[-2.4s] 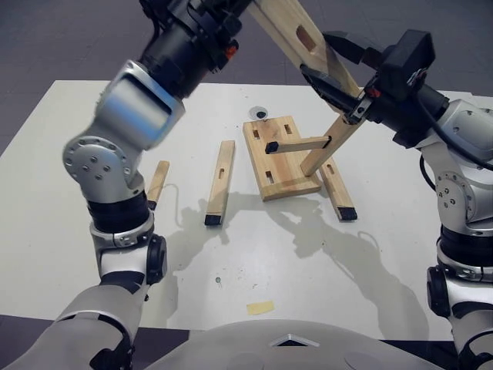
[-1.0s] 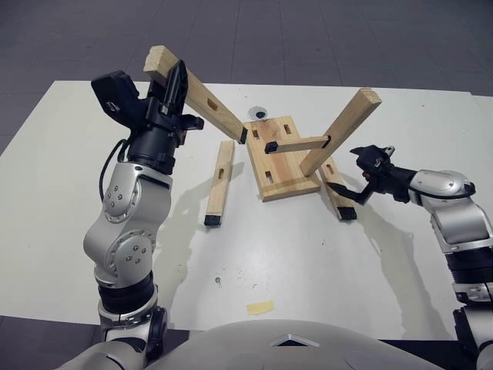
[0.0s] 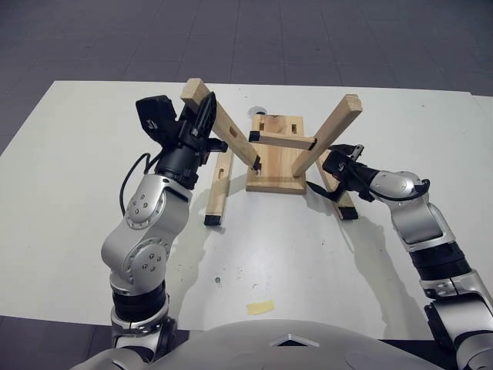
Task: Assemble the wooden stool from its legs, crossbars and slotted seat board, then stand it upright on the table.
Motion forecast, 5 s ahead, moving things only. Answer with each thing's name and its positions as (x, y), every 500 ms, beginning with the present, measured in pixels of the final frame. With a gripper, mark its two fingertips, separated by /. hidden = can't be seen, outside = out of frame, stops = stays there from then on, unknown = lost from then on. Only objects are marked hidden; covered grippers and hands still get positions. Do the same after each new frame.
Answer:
wooden stool leg: (223, 126) (220, 133) (219, 134) (226, 131) (230, 129) (230, 128) (230, 128) (234, 129) (238, 131) (242, 132) (245, 131)
left gripper: (195, 94)/(213, 92) (187, 104)/(203, 100) (185, 106)/(200, 102) (196, 101)/(213, 98) (204, 97)/(221, 94) (204, 97)/(222, 93) (204, 96)/(222, 92) (212, 98)/(230, 95) (220, 99)/(237, 97) (227, 100)/(245, 98) (231, 99)/(248, 97)
right gripper: (306, 181)/(328, 148) (308, 174)/(333, 143) (307, 173)/(333, 143) (316, 159)/(344, 127) (328, 135)/(361, 100) (338, 109)/(380, 74) (347, 82)/(398, 49) (338, 85)/(388, 48) (329, 87)/(378, 48) (318, 86)/(366, 47) (285, 68)/(341, 27)

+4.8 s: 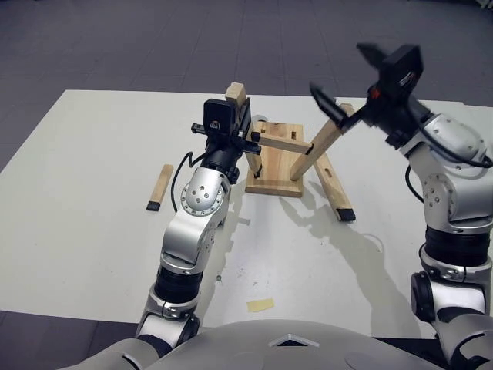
wooden stool leg: (246, 131) (245, 131) (239, 133) (230, 140) (228, 140) (227, 139) (227, 139) (227, 137) (226, 134) (226, 131) (230, 128)
wooden stool leg: (322, 142) (322, 142) (319, 142) (309, 144) (306, 144) (306, 142) (305, 141) (305, 142) (306, 142) (307, 142) (311, 145)
short wooden crossbar: (282, 143) (281, 143) (278, 144) (268, 146) stops
left gripper: (231, 99)/(249, 97) (230, 99)/(247, 97) (223, 102)/(240, 100) (211, 111)/(228, 109) (207, 112)/(225, 110) (207, 111)/(224, 109) (207, 110)/(225, 108) (202, 105)/(227, 104) (189, 94)/(233, 95) (176, 82)/(238, 86) (94, 68)/(157, 52)
right gripper: (310, 83)/(357, 45) (247, 45)/(316, 0) (263, 69)/(313, 12) (256, 121)/(281, 70) (253, 128)/(276, 79) (252, 122)/(279, 73) (251, 125)/(277, 77) (258, 110)/(289, 69) (276, 61)/(325, 35) (293, 11)/(362, 0) (298, 48)/(358, 23)

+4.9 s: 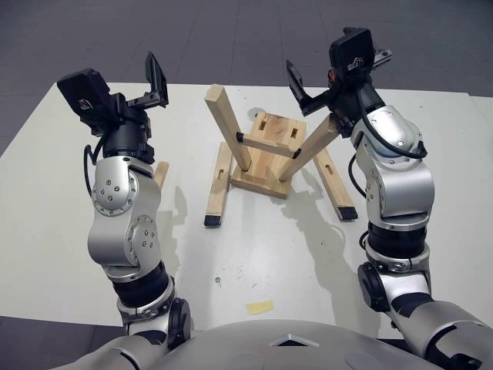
slotted wooden seat board: (270, 154) (274, 154) (281, 153) (281, 153) (281, 153) (281, 153) (283, 152) (287, 152) (291, 151) stops
wooden stool leg: (230, 129) (232, 123) (241, 126) (241, 126) (242, 127) (242, 127) (250, 130) (263, 134) (276, 138) stops
wooden stool leg: (311, 146) (310, 143) (321, 143) (322, 143) (322, 143) (322, 143) (329, 140) (341, 135) (353, 130) stops
short wooden crossbar: (268, 146) (268, 140) (280, 144) (281, 143) (281, 143) (281, 143) (288, 143) (300, 142) (312, 142) stops
left gripper: (86, 71)/(150, 52) (127, 57)/(183, 52) (193, 48)/(253, 62) (183, 49)/(244, 50) (118, 38)/(173, 18) (101, 43)/(152, 16) (107, 51)/(157, 25) (108, 54)/(159, 27) (109, 56)/(160, 30) (113, 58)/(163, 33) (117, 61)/(167, 38)
right gripper: (287, 60)/(344, 29) (340, 0)/(412, 0) (347, 0)/(420, 0) (331, 1)/(401, 0) (233, 87)/(279, 54) (211, 117)/(240, 86) (230, 108)/(256, 81) (242, 99)/(272, 62) (253, 90)/(289, 44) (257, 99)/(286, 64) (259, 112)/(279, 93)

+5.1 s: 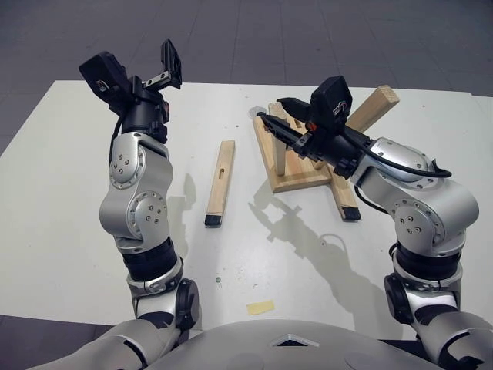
slotted wooden seat board: (292, 151) (253, 157) (263, 142) (263, 142) (263, 142) (263, 142) (263, 144) (277, 163) (286, 169) (285, 170) (290, 175)
wooden stool leg: (278, 139) (305, 144) (313, 123) (315, 123) (315, 123) (315, 123) (317, 125) (348, 122) (360, 118) stops
wooden stool leg: (355, 128) (306, 96) (313, 81) (313, 81) (313, 81) (313, 81) (313, 82) (303, 87) (298, 88) stops
short wooden crossbar: (314, 142) (300, 123) (309, 105) (309, 105) (309, 105) (309, 105) (309, 105) (321, 111) (326, 109) stops
wooden stool leg: (220, 183) (202, 201) stops
left gripper: (118, 62)/(168, 39) (117, 63)/(166, 41) (119, 62)/(169, 40) (102, 59)/(152, 33) (108, 62)/(159, 39) (117, 66)/(166, 48) (118, 69)/(166, 52) (117, 77)/(163, 61) (116, 84)/(160, 68) (116, 76)/(162, 61) (117, 76)/(163, 61)
right gripper: (260, 114)/(277, 99) (312, 138)/(323, 116) (330, 95)/(339, 54) (212, 114)/(248, 79) (205, 153)/(232, 127) (221, 167)/(240, 140) (220, 167)/(236, 139) (255, 195)/(275, 165) (257, 155)/(281, 131) (232, 177)/(255, 150) (243, 198)/(264, 168)

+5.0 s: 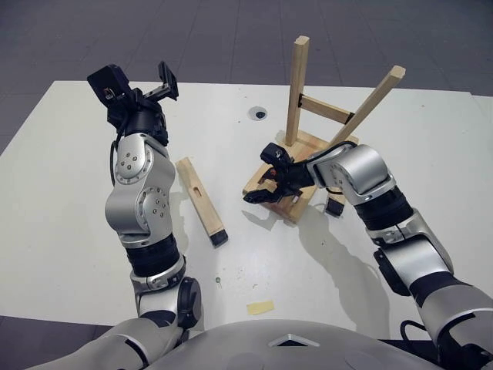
slotted wooden seat board: (290, 175) (324, 176) (324, 176) (324, 176) (324, 176) (322, 179) (302, 180) (283, 180) stops
wooden stool leg: (360, 116) (396, 113) (395, 112) (395, 111) (394, 111) (370, 103) (335, 99) (307, 97) stops
wooden stool leg: (297, 91) (330, 92) (329, 92) (328, 92) (327, 92) (303, 103) (268, 108) (241, 110) stops
short wooden crossbar: (326, 109) (360, 109) (359, 108) (358, 108) (358, 108) (336, 110) (303, 111) (275, 111) stops
wooden stool leg: (343, 176) (364, 180) stops
left gripper: (117, 76)/(163, 61) (116, 79)/(161, 63) (116, 80)/(161, 65) (117, 81)/(162, 67) (126, 80)/(171, 69) (129, 76)/(175, 66) (129, 76)/(174, 66) (130, 85)/(173, 75) (137, 132)/(170, 125) (143, 179)/(166, 175) (143, 188)/(159, 185)
right gripper: (243, 198)/(264, 168) (290, 211)/(301, 177) (316, 183)/(340, 157) (343, 155)/(378, 137) (344, 152)/(373, 143) (332, 150)/(354, 143) (307, 148)/(325, 141) (287, 140)/(307, 131) (305, 103)/(335, 90) (322, 65)/(363, 49) (317, 45)/(358, 35)

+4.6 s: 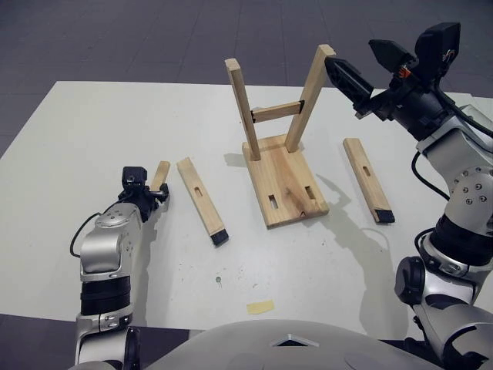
short wooden crossbar: (157, 185) (153, 182) (189, 75) (222, 62) (240, 73) (249, 71) (334, 73) (419, 107) (388, 144) stops
left gripper: (145, 188)/(166, 185) (143, 187)/(158, 185) (173, 86)/(196, 89) (206, 73)/(229, 80) (226, 83)/(246, 92) (228, 84)/(251, 95) (178, 77)/(214, 78) (112, 69)/(163, 52) (138, 74)/(189, 59) (147, 74)/(198, 62) (150, 75)/(201, 62)
right gripper: (326, 58)/(369, 41) (315, 42)/(355, 33) (260, 34)/(286, 32) (241, 27)/(260, 25) (237, 26)/(254, 24) (247, 29)/(264, 28) (338, 36)/(354, 34) (429, 79)/(444, 78) (395, 121)/(409, 122) stops

